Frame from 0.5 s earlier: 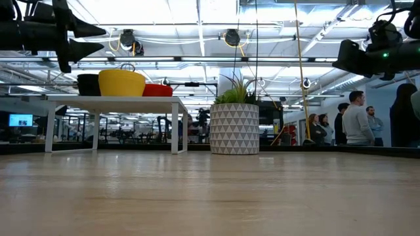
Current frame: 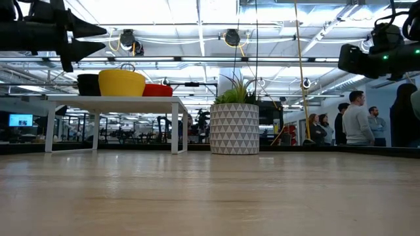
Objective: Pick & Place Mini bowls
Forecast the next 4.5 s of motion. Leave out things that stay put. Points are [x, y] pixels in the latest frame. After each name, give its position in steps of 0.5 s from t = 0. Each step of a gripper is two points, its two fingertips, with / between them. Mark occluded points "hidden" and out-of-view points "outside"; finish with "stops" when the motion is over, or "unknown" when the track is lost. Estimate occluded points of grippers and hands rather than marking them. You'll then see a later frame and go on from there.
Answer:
robot's left gripper: [110, 38]/[110, 25] [116, 55]/[116, 44] [114, 58]/[116, 49] stops

